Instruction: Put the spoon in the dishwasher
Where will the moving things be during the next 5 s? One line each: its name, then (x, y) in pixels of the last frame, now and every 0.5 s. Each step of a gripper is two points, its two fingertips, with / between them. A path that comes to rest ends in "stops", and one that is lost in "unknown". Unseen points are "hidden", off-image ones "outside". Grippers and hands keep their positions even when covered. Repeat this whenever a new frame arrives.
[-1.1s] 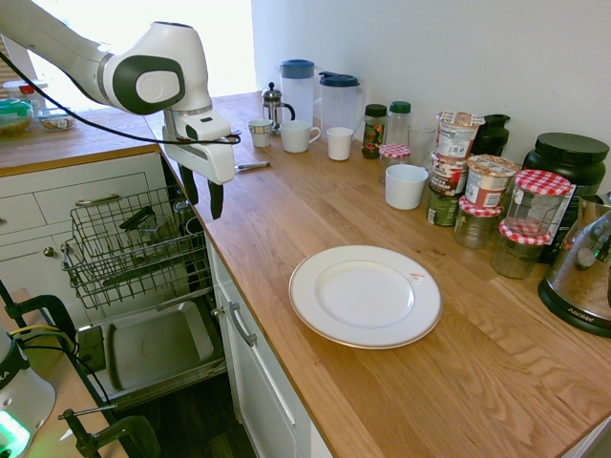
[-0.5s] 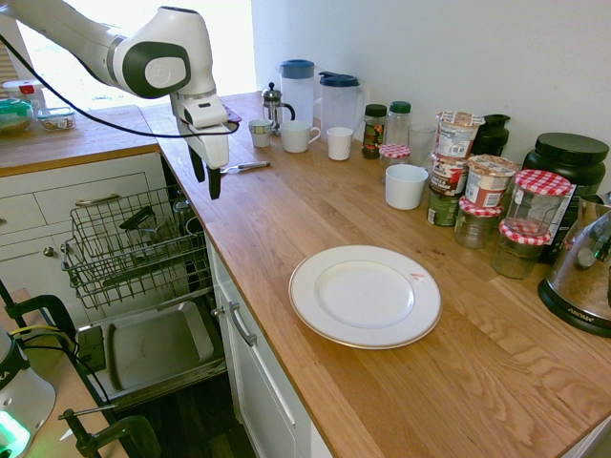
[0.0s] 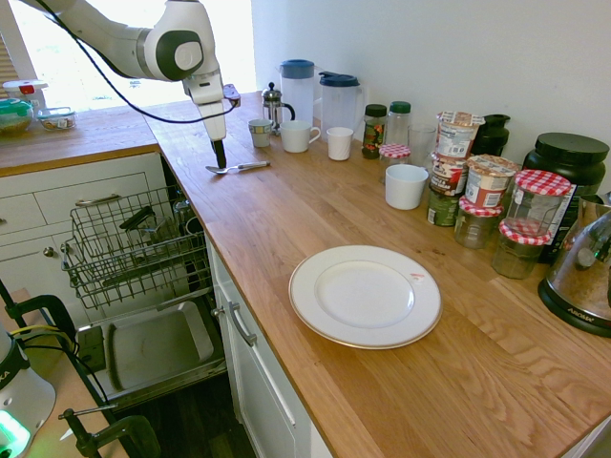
metal spoon: (238, 168) (238, 168) (238, 168) (238, 168) (238, 168) (238, 168) (238, 168) (239, 169) (218, 156) (175, 153) (143, 161)
gripper: (224, 167)/(219, 153) (237, 163)/(232, 151) (238, 171)/(233, 161) (237, 174)/(233, 164) (238, 177)/(234, 167) (236, 176)/(234, 167) (234, 175)/(233, 169) (234, 171)/(234, 170) (224, 156)/(224, 156) (171, 154)/(171, 154) (130, 164)/(130, 164)

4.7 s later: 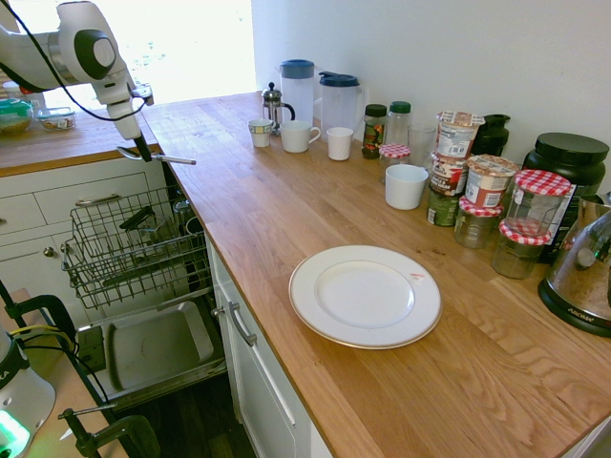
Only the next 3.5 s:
metal spoon: (155, 156) (138, 163) (134, 190) (132, 219) (130, 245) (129, 256) (128, 268) (128, 277)
gripper: (152, 158)/(152, 158) (131, 165)/(131, 165) (113, 189)/(113, 189) (115, 226)/(115, 225) (127, 249)/(127, 249) (130, 258)/(130, 258) (131, 258)/(131, 256) (134, 245)/(133, 239)

